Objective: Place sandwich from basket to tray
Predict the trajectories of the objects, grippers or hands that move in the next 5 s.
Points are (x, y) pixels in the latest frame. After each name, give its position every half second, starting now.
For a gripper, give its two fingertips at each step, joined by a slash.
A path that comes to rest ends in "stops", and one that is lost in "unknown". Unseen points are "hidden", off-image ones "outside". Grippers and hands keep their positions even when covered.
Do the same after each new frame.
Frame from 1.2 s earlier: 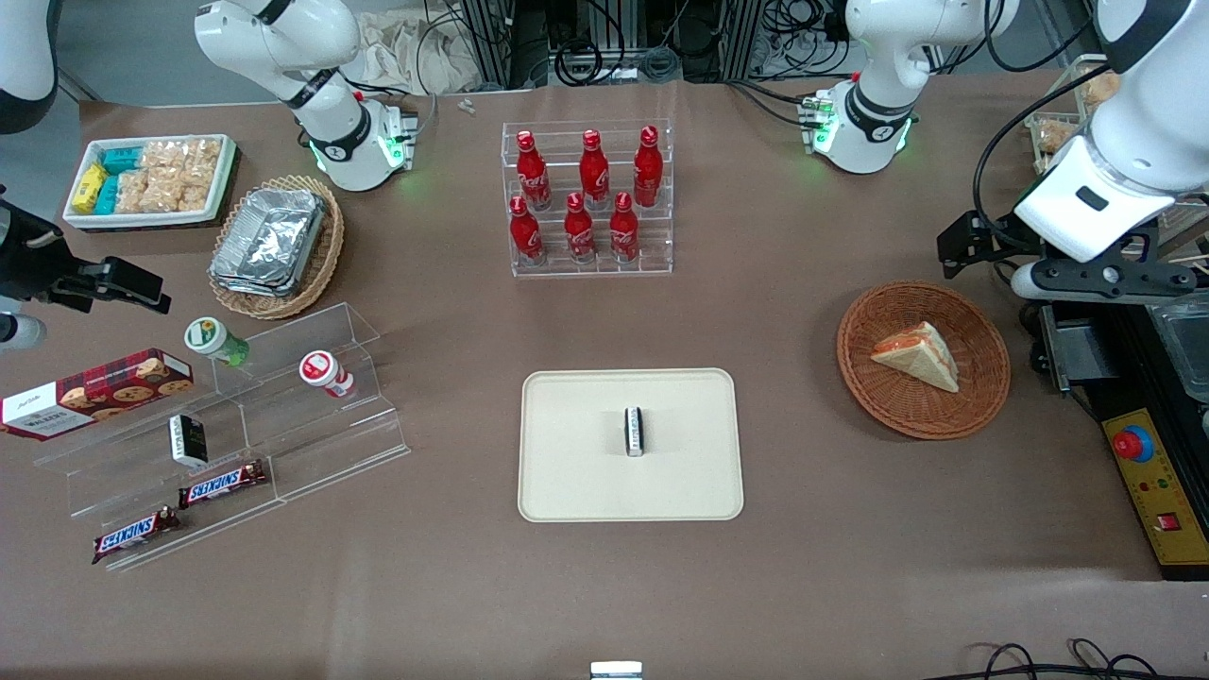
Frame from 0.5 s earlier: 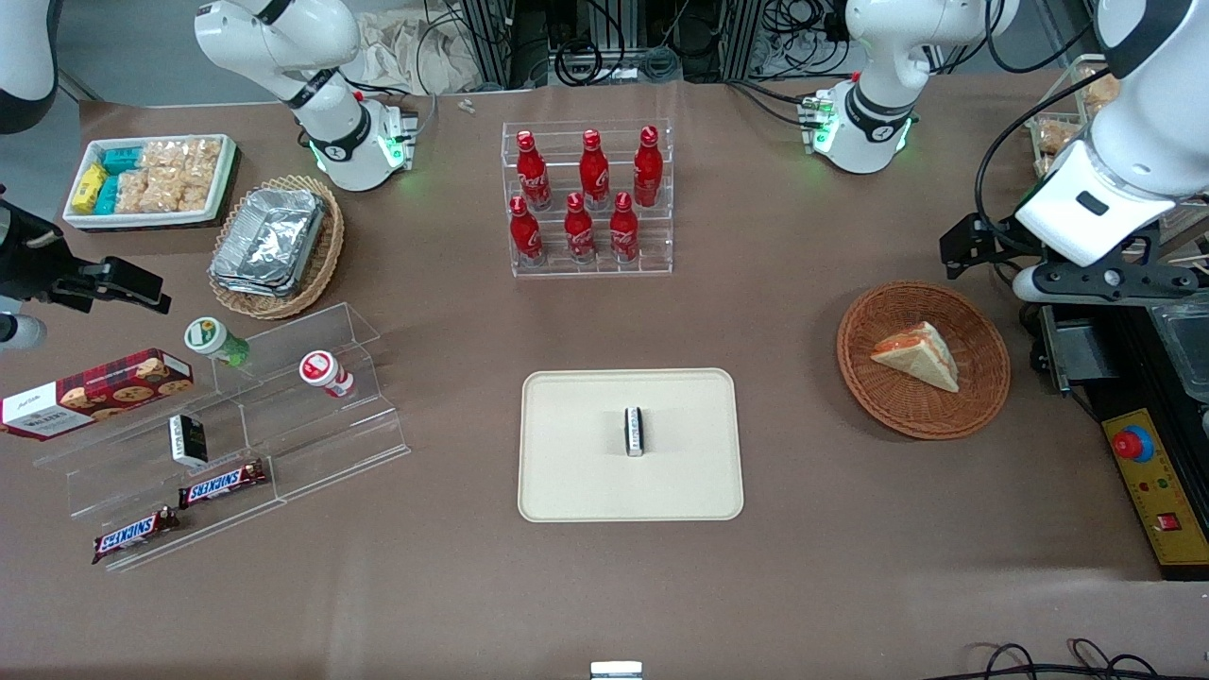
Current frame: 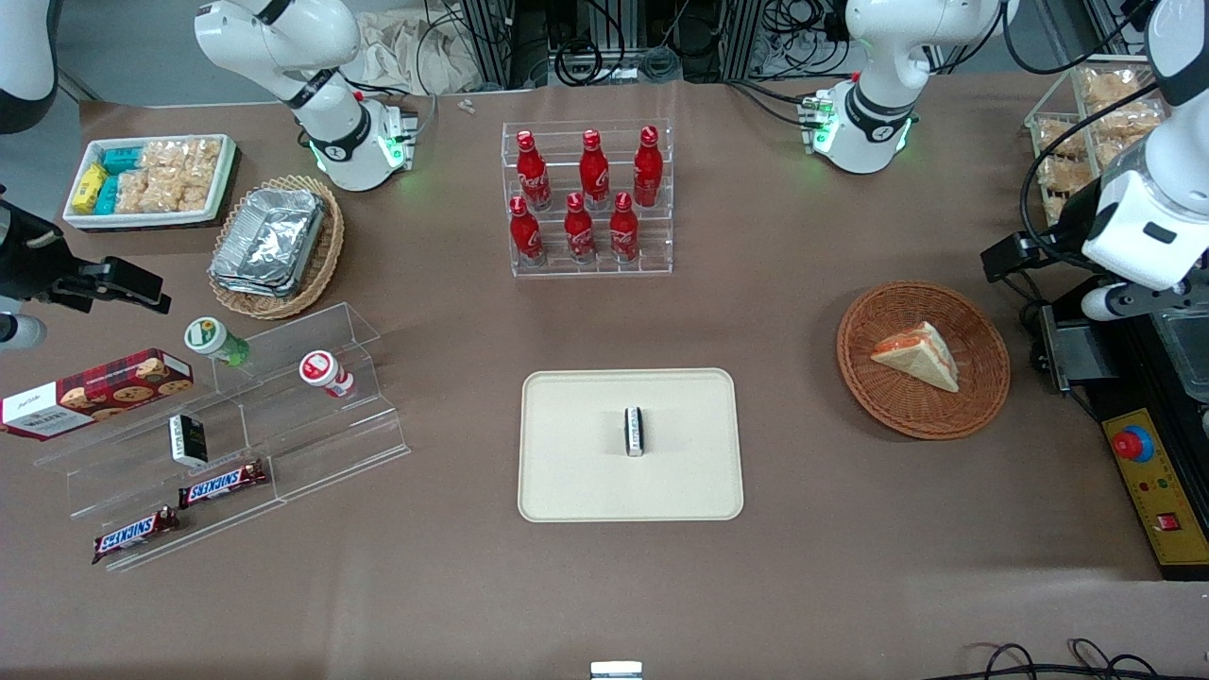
triangular sandwich: (918, 353) (918, 353) (918, 353) (918, 353) (918, 353) (918, 353) (920, 355) (933, 342) (912, 331) (824, 344) (763, 384)
gripper: (989, 277)/(1063, 260) (996, 279)/(1056, 246) (974, 304)/(1016, 258) (949, 328)/(979, 283) (943, 350)/(966, 307) (920, 365)/(941, 324) (914, 364)/(924, 343) (929, 353)/(934, 345) (914, 323)/(925, 319) (814, 321)/(827, 322) (755, 361)/(768, 363)

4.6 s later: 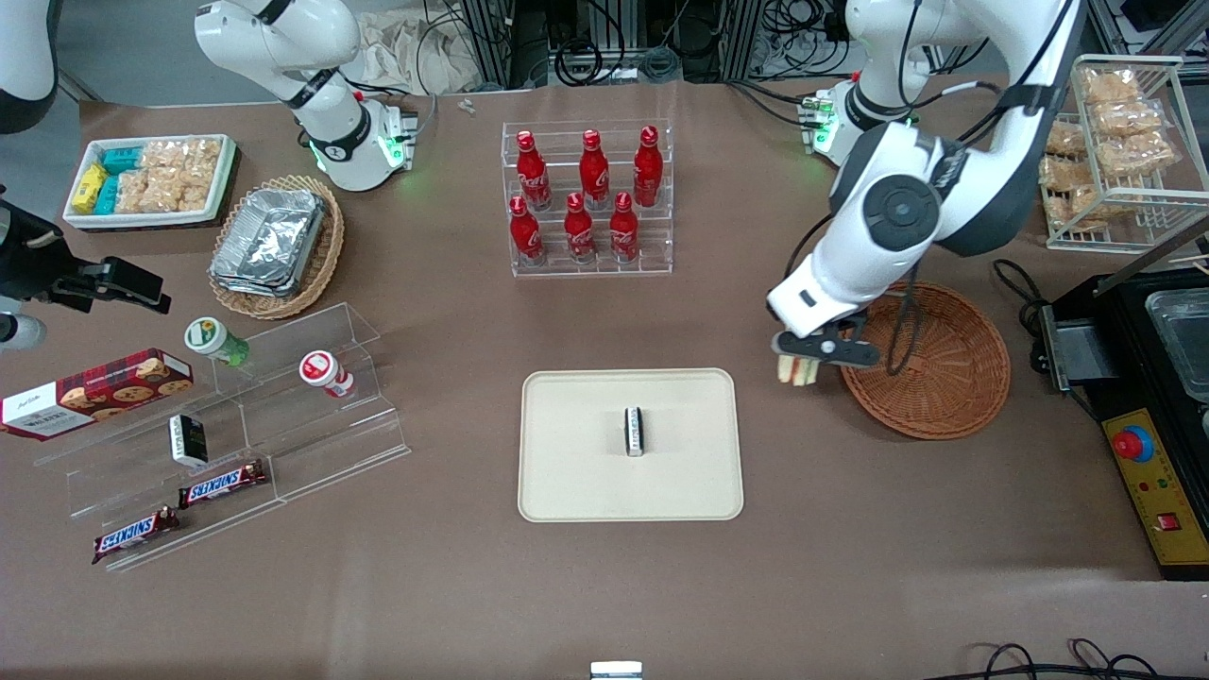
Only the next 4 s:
triangular sandwich: (801, 348) (752, 394) (713, 417) (706, 424) stops
gripper: (793, 325)/(806, 327) (746, 373)/(758, 375) (705, 405)/(716, 406) (701, 414)/(714, 415) (680, 416)/(726, 424) (682, 422)/(734, 427) (716, 389)/(779, 394) (866, 338)/(940, 341) (989, 296)/(1068, 299)

